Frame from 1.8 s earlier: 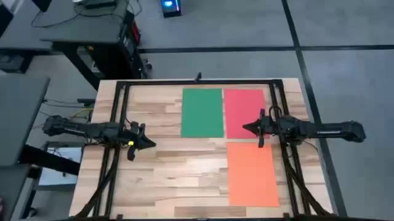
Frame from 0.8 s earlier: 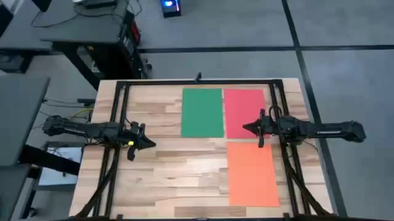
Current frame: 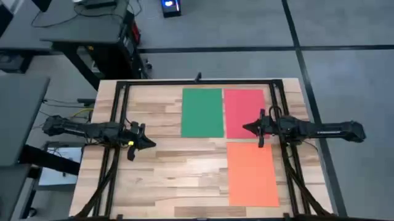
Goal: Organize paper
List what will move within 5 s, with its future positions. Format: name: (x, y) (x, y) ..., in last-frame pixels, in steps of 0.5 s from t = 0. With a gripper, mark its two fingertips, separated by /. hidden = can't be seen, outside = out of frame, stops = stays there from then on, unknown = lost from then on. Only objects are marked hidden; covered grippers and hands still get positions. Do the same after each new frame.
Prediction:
left gripper: (156, 144)/(156, 145) (156, 144)/(156, 145) (156, 144)/(156, 145) (156, 144)/(156, 145) (156, 144)/(156, 145) (156, 144)/(156, 145) (156, 144)/(156, 145) (157, 142)/(157, 143) (157, 137)/(157, 138) (159, 130)/(159, 131) (164, 123)/(164, 124)
right gripper: (243, 127)/(243, 126) (243, 127)/(243, 126) (243, 127)/(243, 126) (243, 125)/(243, 124) (243, 122)/(243, 121) (242, 120)/(242, 118) (233, 126)/(233, 125) (226, 134)/(226, 131) (221, 138)/(222, 132) (208, 135)/(209, 129) (206, 135)/(207, 130)

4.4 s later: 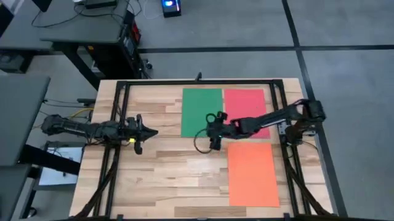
green paper sheet: (203, 112) (203, 112) (203, 112) (203, 112) (202, 110) (201, 109) (200, 109) (199, 109) (199, 109) (199, 109) (190, 112)
left gripper: (158, 131)/(158, 133) (163, 124)/(163, 125) (167, 117)/(167, 118) (171, 118)/(171, 119) (173, 121)/(173, 122) (174, 120)/(174, 123) (176, 120)/(176, 126) (178, 122)/(179, 127) (181, 124)/(182, 128) (185, 127)/(185, 129) (175, 129)/(175, 131)
right gripper: (209, 134)/(210, 128) (206, 135)/(207, 129) (204, 136)/(205, 131) (203, 135)/(204, 131) (203, 133)/(204, 130) (201, 130)/(202, 129) stops

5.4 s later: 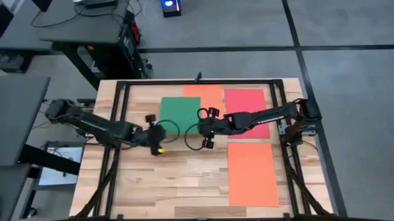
green paper sheet: (180, 115) (155, 112) (155, 115) (155, 118) (156, 121) (156, 123) (156, 122) (156, 121) (157, 119) (158, 121) (158, 123)
left gripper: (164, 131)/(164, 133) (148, 132)/(148, 133) (149, 136)/(149, 138) (150, 140)/(150, 141) (151, 142)/(151, 143) (152, 143)/(152, 144) (151, 140)/(152, 142) (148, 135)/(152, 138) (145, 131)/(151, 134) (145, 133)/(151, 136) (147, 135)/(153, 138)
right gripper: (203, 131)/(204, 125) (201, 133)/(203, 127) (200, 134)/(201, 128) (186, 141)/(186, 134) (180, 140)/(179, 134) (180, 136)/(180, 132) (179, 135)/(178, 132) (177, 135)/(176, 133) (174, 136)/(174, 134) (173, 139)/(173, 137) (173, 146)/(173, 142)

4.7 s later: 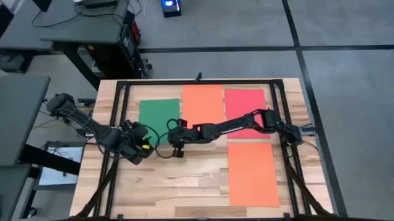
green paper sheet: (159, 122) (158, 125) (158, 125) (158, 125) (157, 123) (157, 121) (157, 120) (156, 118) stops
left gripper: (145, 134)/(151, 137) (148, 136)/(154, 138) (148, 134)/(154, 138) (155, 125)/(156, 127) (159, 122)/(159, 124) (163, 120)/(163, 121) (166, 117)/(167, 118) (166, 115)/(166, 116) (165, 112)/(165, 114) (163, 111)/(164, 113) (161, 112)/(161, 113)
right gripper: (173, 141)/(173, 139) (174, 149)/(174, 144) (174, 135)/(175, 129) (176, 144)/(177, 138) (184, 141)/(184, 137) (192, 139)/(192, 136) (199, 137)/(199, 136) (200, 138)/(200, 137) stops

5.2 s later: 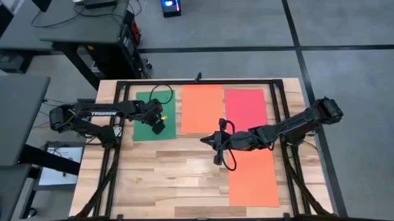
left gripper: (159, 112)/(160, 114) (161, 112)/(161, 113) (162, 112)/(163, 113) (163, 111)/(164, 112) (168, 109)/(169, 110) (177, 120)/(179, 126) (182, 122)/(184, 128) (186, 125)/(186, 130) (185, 127)/(185, 132) stops
right gripper: (200, 141)/(200, 139) (200, 141)/(200, 139) (200, 141)/(200, 139) (200, 141)/(200, 139) (201, 141)/(201, 139) (207, 133)/(207, 132) (211, 130)/(211, 129) (210, 124)/(211, 123) (210, 120)/(210, 119) stops

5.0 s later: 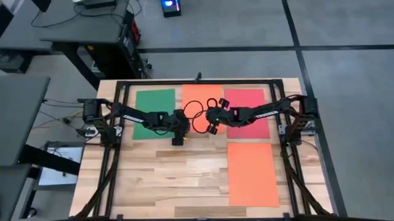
right gripper: (209, 119)/(210, 118) (209, 119)/(210, 118) (209, 127)/(209, 125) (210, 132)/(210, 130) (210, 132)/(210, 131) (210, 132)/(210, 131) stops

